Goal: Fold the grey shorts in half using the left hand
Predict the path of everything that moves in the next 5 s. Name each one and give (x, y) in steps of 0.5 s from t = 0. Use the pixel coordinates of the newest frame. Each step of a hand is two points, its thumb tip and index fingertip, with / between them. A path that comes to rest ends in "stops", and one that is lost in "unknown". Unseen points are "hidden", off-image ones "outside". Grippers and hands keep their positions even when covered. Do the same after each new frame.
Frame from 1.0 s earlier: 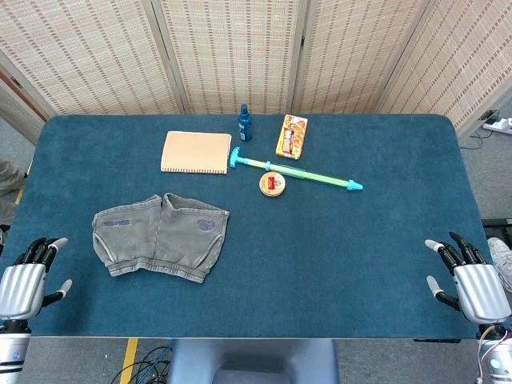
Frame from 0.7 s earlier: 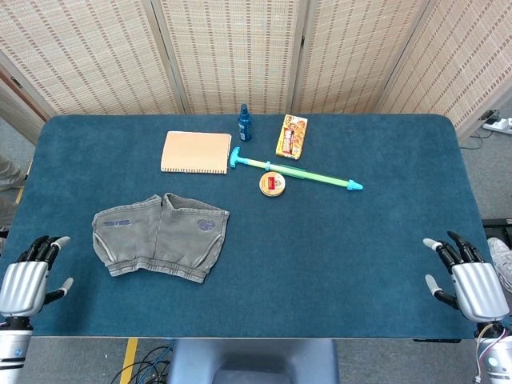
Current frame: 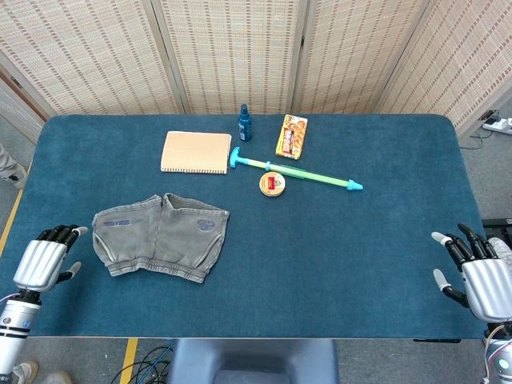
grey shorts: (161, 237) (161, 237) (161, 237) (162, 236) (162, 235) (162, 234) (165, 235) (175, 236) (184, 235) (189, 234) (191, 235)
left robot hand: (79, 264)/(86, 230) (82, 258)/(90, 226) (98, 258)/(106, 225) (111, 251)/(124, 218) (107, 250)/(118, 218) (106, 247)/(117, 217) (113, 246)/(125, 216) (136, 246)/(150, 219) (173, 249)/(185, 224) (196, 250)/(208, 225) (205, 249)/(222, 218)
right robot hand: (437, 271)/(434, 234) (436, 271)/(433, 234) (436, 272)/(434, 235) (441, 273)/(438, 236) (438, 271)/(435, 234) (438, 270)/(435, 234) (438, 271)/(436, 234) (443, 273)/(442, 236) (449, 276)/(450, 238) (456, 278)/(457, 240) (459, 279)/(461, 241)

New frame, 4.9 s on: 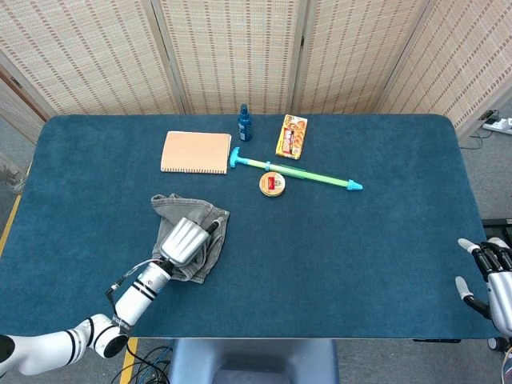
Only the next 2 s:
left robot hand: (205, 249)/(221, 219) (207, 251)/(226, 213) (208, 252)/(228, 211) (186, 239)/(199, 198) (130, 244)/(132, 200)
right robot hand: (458, 278)/(460, 241) (462, 280)/(464, 242) (464, 281)/(467, 243) (461, 278)/(463, 241) (444, 277)/(441, 240)

